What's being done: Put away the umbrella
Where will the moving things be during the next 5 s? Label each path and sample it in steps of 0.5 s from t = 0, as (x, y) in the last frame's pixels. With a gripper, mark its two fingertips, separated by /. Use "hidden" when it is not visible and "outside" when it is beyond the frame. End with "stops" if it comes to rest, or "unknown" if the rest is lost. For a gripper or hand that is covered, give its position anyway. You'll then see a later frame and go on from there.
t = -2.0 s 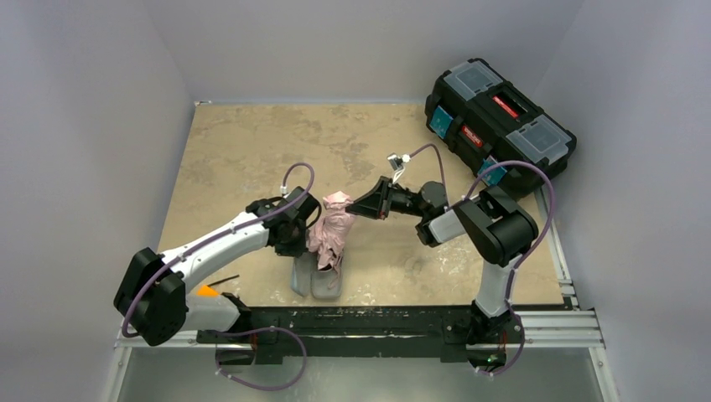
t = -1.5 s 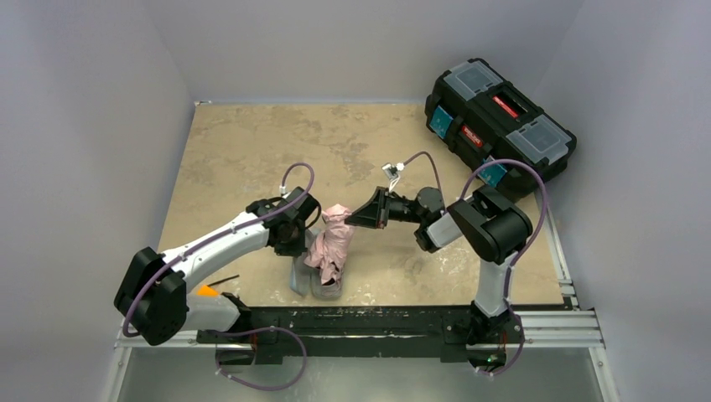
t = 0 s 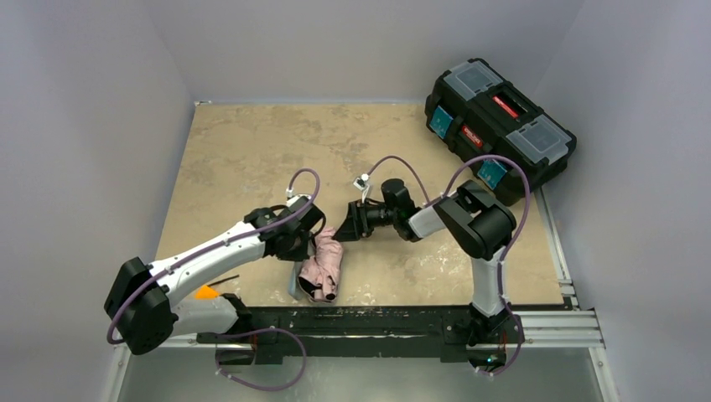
light blue zip case: (315, 267) (313, 267) (312, 267) (315, 267) (321, 267) (321, 267) (332, 267) (332, 267) (329, 265) stops
robot's left gripper: (298, 257)/(300, 257) (288, 240)/(301, 240) (256, 254)/(257, 254) (290, 261)/(291, 261) (307, 260)/(308, 260) (312, 261)/(313, 261) (316, 262)/(318, 262) (317, 261)/(319, 261) (322, 262)/(323, 262) stops
robot's right gripper: (332, 239)/(339, 235) (333, 227)/(348, 218) (356, 259)/(364, 255) (342, 272)/(352, 270) (330, 273)/(340, 271) (326, 273)/(338, 270) (342, 269)/(358, 265) (354, 284)/(365, 280) (339, 287)/(352, 281) (324, 286)/(337, 279) (325, 282)/(338, 277)

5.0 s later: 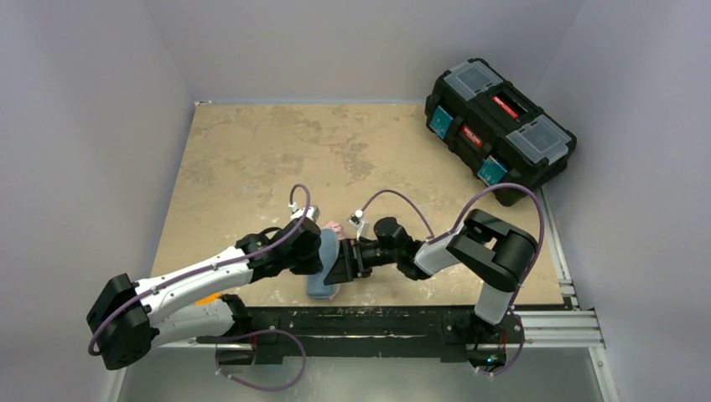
pink folded umbrella: (328, 259) (329, 259) (329, 259) (330, 261) (337, 268) (342, 256) (339, 249) (336, 244) (334, 240) (334, 237) (333, 233)
light blue zip case: (323, 264) (327, 263) (327, 264) (328, 266) (336, 274) (341, 262) (338, 256) (334, 251) (332, 247) (332, 244) (332, 240)
robot's left gripper: (321, 267)/(322, 267) (324, 266)/(325, 266) (325, 266)/(326, 266) (321, 268)/(329, 268) (284, 260)/(314, 253) (298, 254)/(322, 247) (315, 237)/(333, 234) (330, 228)/(333, 228) (328, 223)/(331, 223) (328, 217)/(330, 217) (326, 215)/(331, 215)
robot's right gripper: (325, 280)/(339, 277) (326, 262)/(342, 267) (325, 244)/(340, 249) (333, 251)/(335, 251) (339, 255)/(343, 256) (345, 243)/(349, 244) (342, 234)/(345, 234) (340, 229)/(342, 230) (333, 225)/(343, 224) (333, 231)/(338, 229) (333, 230)/(333, 230)

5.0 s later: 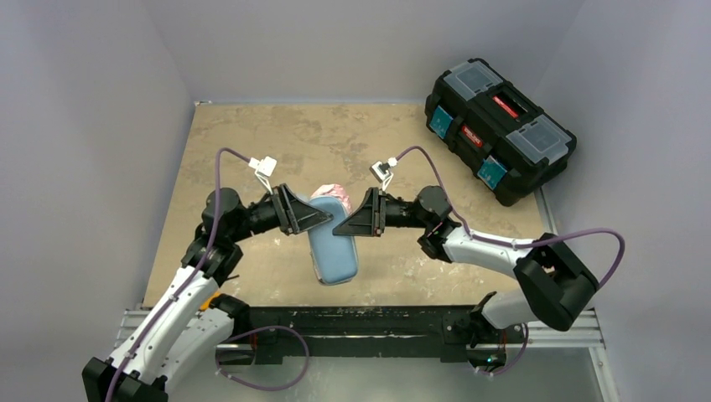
pink folded umbrella: (333, 233) (351, 213) (362, 211) (362, 210) (362, 210) (362, 211) (362, 211) (363, 208) (364, 204) stops
light blue zip case: (332, 240) (348, 221) (360, 219) (361, 218) (361, 218) (361, 219) (361, 218) (361, 216) (362, 212) stops
robot's left gripper: (326, 215)/(331, 216) (299, 215)/(315, 219) (311, 226)/(327, 237) (338, 221)/(346, 235) (345, 230)/(350, 241) (349, 228)/(352, 235) (351, 231)/(352, 233) (352, 238)/(353, 239) (359, 254)/(359, 256) (349, 241)/(352, 246) (346, 230)/(353, 242)
robot's right gripper: (334, 230)/(333, 230) (348, 208)/(351, 208) (364, 211)/(369, 212) (362, 208)/(367, 208) (362, 208)/(367, 208) (361, 208)/(366, 209) (361, 208)/(366, 209) (361, 204)/(367, 205) (366, 197)/(373, 199) stops

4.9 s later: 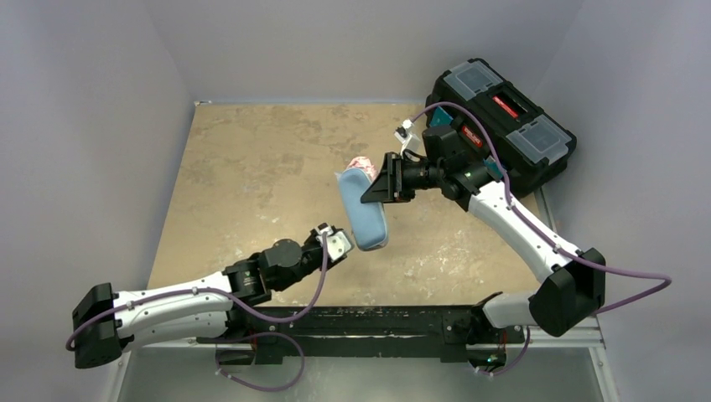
pink folded umbrella: (364, 202) (366, 201) (367, 200) (365, 201) (365, 202) (368, 202) (372, 205) (380, 208) (376, 223) (369, 206) (363, 181)
light blue zip case: (363, 209) (364, 208) (365, 208) (363, 208) (362, 209) (366, 208) (370, 211) (377, 213) (373, 228) (366, 212) (360, 189)
robot's left gripper: (343, 230)/(351, 242) (351, 224)/(358, 236) (358, 227)/(359, 229) (353, 226)/(354, 227) (350, 230)/(351, 232) (358, 240)/(359, 241) (384, 245)/(385, 246) (387, 242)/(388, 243) (388, 259)/(389, 258) (368, 243)/(388, 242) (312, 224)/(335, 225)
robot's right gripper: (364, 198)/(370, 199) (364, 199)/(370, 200) (365, 198)/(372, 199) (363, 201)/(369, 202) (360, 195)/(366, 197) (359, 185)/(365, 188) (368, 197)/(376, 201) (380, 197)/(387, 201) (371, 221)/(380, 223) (369, 221)/(378, 223) (365, 181)/(372, 183)

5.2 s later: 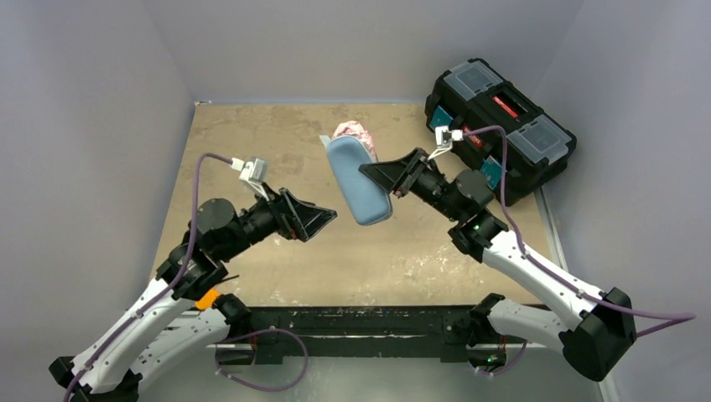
pink folded umbrella: (360, 171) (360, 167) (353, 171) (338, 162) (323, 153) (319, 150) (319, 150) (320, 150) (324, 151) stops
light blue zip case: (358, 180) (358, 178) (351, 183) (337, 173) (322, 163) (318, 160) (318, 160) (319, 160) (322, 162) stops
robot's left gripper: (316, 205)/(336, 212) (354, 183)/(363, 194) (352, 192)/(354, 194) (320, 182)/(325, 184) (315, 171)/(321, 172) (315, 170)/(321, 172) (316, 170)/(322, 172) (315, 172)/(321, 174) (319, 173)/(325, 175) (322, 186)/(328, 189) (323, 188)/(329, 191)
robot's right gripper: (362, 165)/(366, 165) (365, 163)/(364, 159) (361, 169)/(362, 156) (366, 202)/(382, 180) (334, 222)/(346, 203) (328, 205)/(336, 193) (328, 199)/(330, 196) (334, 196)/(335, 194) (342, 184)/(343, 183) (343, 172)/(344, 171) (345, 166)/(346, 165)

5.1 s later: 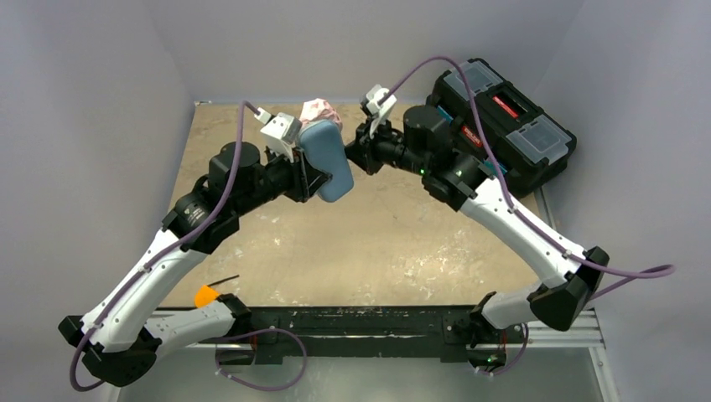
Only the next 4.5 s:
pink folded umbrella: (328, 150) (336, 147) (344, 151) (342, 181) (340, 217) (346, 219) (349, 220) (338, 234) (320, 256) (317, 256)
light blue zip case: (325, 161) (334, 158) (343, 162) (340, 192) (336, 228) (341, 230) (344, 231) (334, 244) (317, 263) (314, 263)
robot's left gripper: (327, 181)/(332, 184) (341, 183)/(346, 187) (349, 184)/(354, 187) (328, 235)/(333, 238) (329, 241)/(332, 245) (336, 240)/(338, 245) (339, 242)/(341, 247) (332, 253)/(334, 259) (311, 273)/(315, 282) (311, 273)/(314, 277)
robot's right gripper: (345, 145)/(346, 144) (357, 146)/(358, 145) (362, 138)/(363, 137) (357, 156)/(381, 129) (374, 180)/(377, 169) (374, 200)/(373, 195) (368, 196)/(368, 193) (351, 210)/(350, 208) (327, 237)/(326, 235) (325, 239)/(324, 231)

